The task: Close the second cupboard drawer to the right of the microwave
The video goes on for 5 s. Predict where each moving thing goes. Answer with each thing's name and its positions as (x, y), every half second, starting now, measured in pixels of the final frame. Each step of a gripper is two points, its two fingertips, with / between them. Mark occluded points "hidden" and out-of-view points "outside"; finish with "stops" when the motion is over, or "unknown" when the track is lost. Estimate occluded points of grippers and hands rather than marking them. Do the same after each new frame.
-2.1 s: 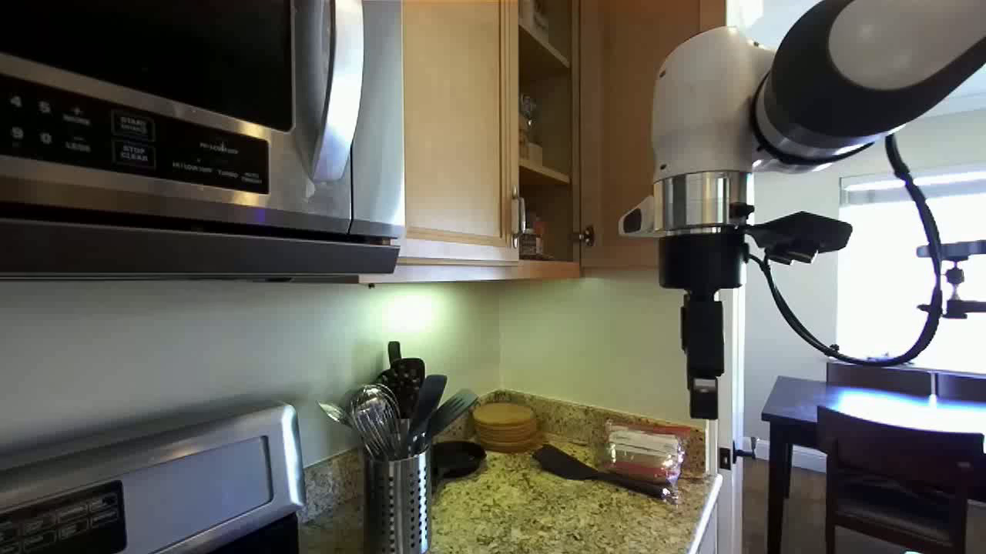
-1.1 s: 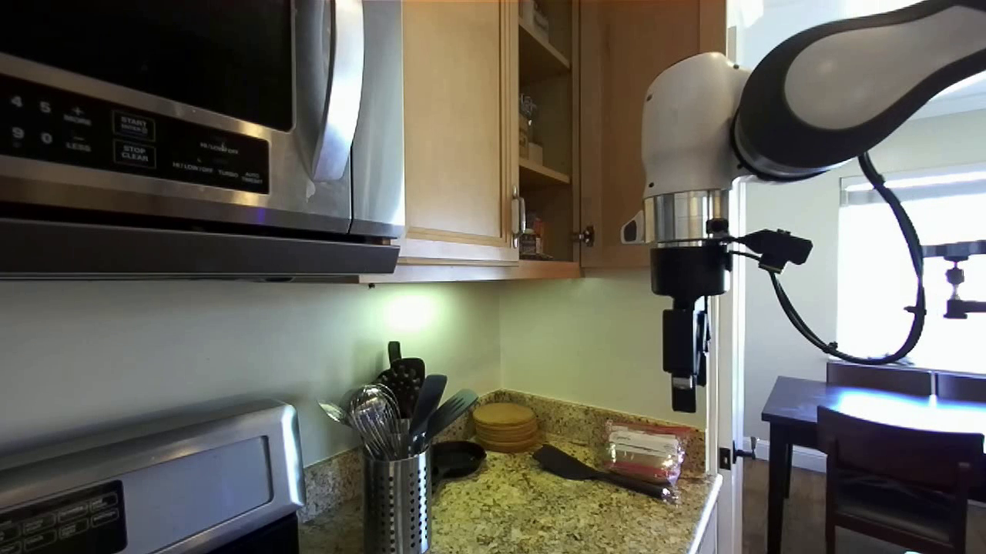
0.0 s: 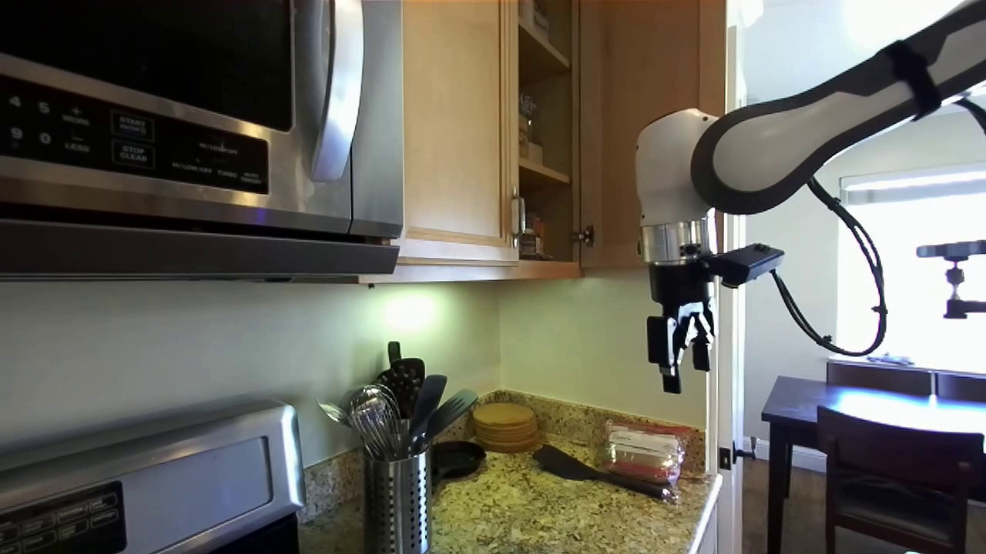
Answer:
gripper: (700, 369)/(673, 390) (700, 363)/(673, 383) (711, 348)/(685, 369) (725, 350)/(698, 369) (719, 351)/(691, 368) (719, 342)/(695, 357) (734, 321)/(710, 330) (732, 306)/(707, 311) (733, 304)/(707, 309) (738, 288)/(711, 292) (737, 271)/(708, 275)

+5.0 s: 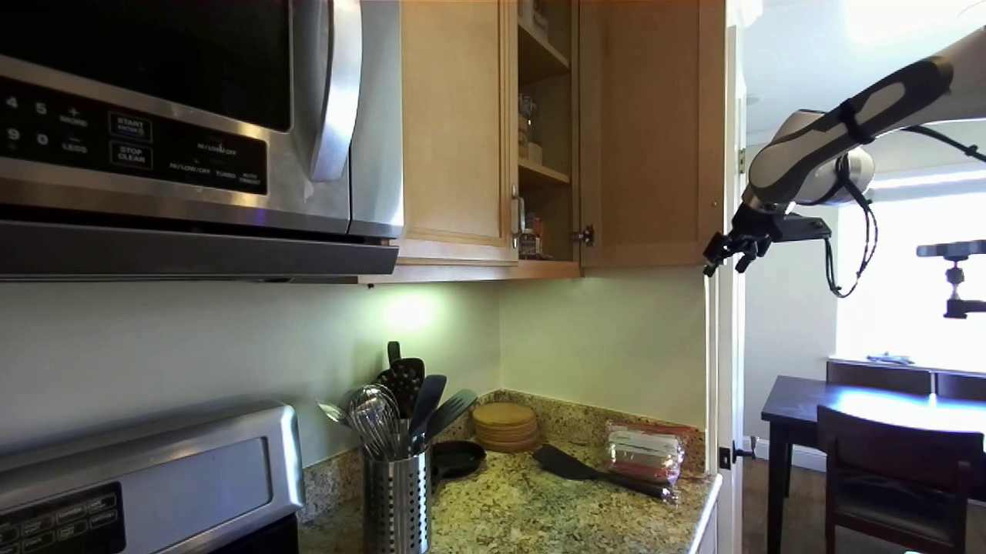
wooden cupboard door with metal handle: (653, 132) (653, 132) (651, 132) (649, 132) (647, 132) (638, 132) (630, 132) (632, 132) (637, 132) (633, 132) (621, 132)
gripper: (737, 271)/(708, 275) (735, 257)/(705, 260) (722, 254)/(694, 254) (714, 253)/(690, 253) (702, 265)/(686, 263) (675, 265)/(669, 255) (681, 274)/(678, 261) (715, 294)/(707, 289) (698, 282)/(691, 279) (677, 251)/(677, 250) (669, 243)/(668, 242)

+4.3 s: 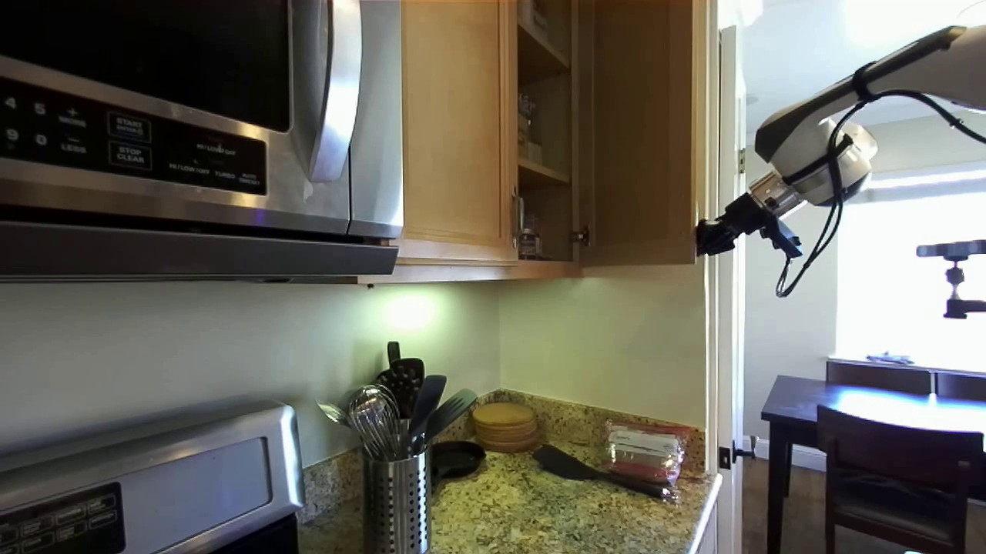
wooden cupboard door with metal handle: (639, 132) (627, 132) (614, 132) (601, 132) (589, 132) (582, 132) (576, 132) (570, 132) (561, 132) (555, 132) (553, 132)
gripper: (684, 261)/(682, 261) (672, 245)/(671, 244) (663, 239)/(662, 238) (643, 226)/(643, 225) (636, 225)/(635, 224) (640, 259)/(640, 259) (626, 256)/(625, 256) (590, 256)/(589, 256) (557, 258)/(556, 257) (547, 268)/(546, 268) (593, 312)/(592, 312)

